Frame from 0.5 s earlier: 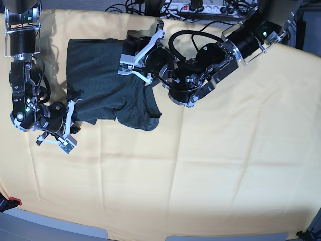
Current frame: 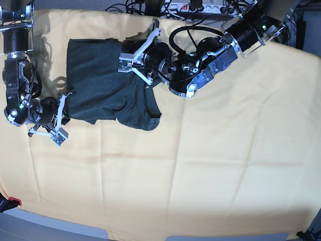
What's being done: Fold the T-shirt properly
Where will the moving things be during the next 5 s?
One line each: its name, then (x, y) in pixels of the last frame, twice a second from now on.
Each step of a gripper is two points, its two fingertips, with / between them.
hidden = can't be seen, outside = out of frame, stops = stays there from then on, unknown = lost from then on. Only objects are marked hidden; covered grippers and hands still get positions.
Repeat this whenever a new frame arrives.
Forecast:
dark grey T-shirt: (113, 82) (113, 82) (113, 82) (113, 82) (113, 82) (113, 82) (116, 94) (117, 101) (118, 96) stops
robot's left gripper: (129, 44)/(129, 44) (126, 45)/(126, 45) (119, 34)/(119, 34) (118, 40)/(118, 40) (118, 47)/(118, 47) (123, 65)/(123, 65) (130, 105)/(130, 105) (121, 110)/(121, 110) (143, 81)/(143, 81) (163, 106)/(163, 106) (168, 112)/(168, 112)
robot's right gripper: (73, 123)/(72, 123) (76, 121)/(76, 122) (80, 130)/(79, 130) (89, 119)/(89, 119) (90, 107)/(89, 107) (87, 90)/(86, 91) (94, 76)/(93, 76) (89, 71)/(89, 72) (71, 92)/(71, 92) (61, 102)/(61, 102) (57, 106)/(56, 106)

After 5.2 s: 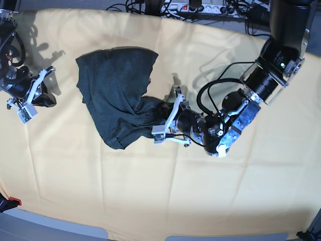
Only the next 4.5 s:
dark grey T-shirt: (118, 96) (119, 99) (120, 101) (120, 102) (120, 102) (120, 102) (116, 107) (114, 109) stops
robot's left gripper: (161, 110)/(161, 109) (151, 134)/(151, 134) (168, 146)/(168, 145) (156, 161)/(156, 160) (155, 140)/(155, 140) (154, 140)/(154, 140) (154, 140)/(154, 140) (156, 140)/(155, 140) (166, 145)/(166, 145) (180, 120)/(180, 119)
robot's right gripper: (57, 106)/(56, 106) (57, 106)/(56, 106) (54, 108)/(54, 109) (61, 133)/(61, 133) (104, 140)/(103, 141) (111, 148)/(110, 148) (85, 149)/(85, 149) (85, 155)/(84, 155) (78, 172)/(77, 172) (61, 136)/(61, 136)

